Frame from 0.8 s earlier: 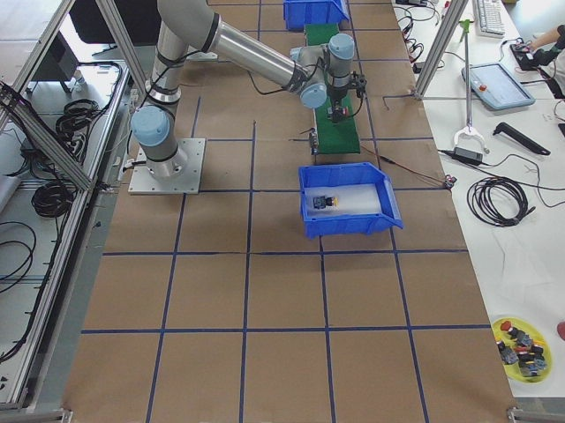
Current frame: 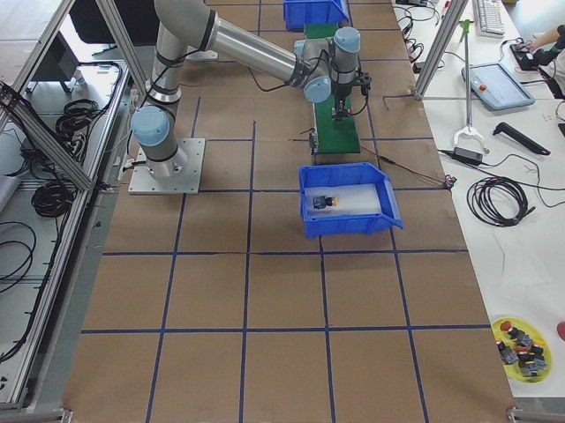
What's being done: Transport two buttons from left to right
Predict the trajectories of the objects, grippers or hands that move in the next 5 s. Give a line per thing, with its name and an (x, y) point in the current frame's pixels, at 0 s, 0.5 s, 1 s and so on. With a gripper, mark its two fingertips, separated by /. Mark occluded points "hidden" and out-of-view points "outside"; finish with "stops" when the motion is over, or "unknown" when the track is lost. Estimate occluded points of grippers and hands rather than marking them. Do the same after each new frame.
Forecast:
red push button: (341, 113) (354, 143) (368, 173) (366, 191) (363, 201) stops
robot's right gripper: (338, 113)/(339, 120) (355, 124)/(356, 133) (363, 170)/(365, 180) (358, 193)/(360, 203) (357, 199)/(359, 209) (355, 196)/(358, 210) (356, 189)/(361, 211) (361, 173)/(367, 196) (358, 140)/(362, 163) (345, 80)/(343, 99) (319, 60)/(320, 77)

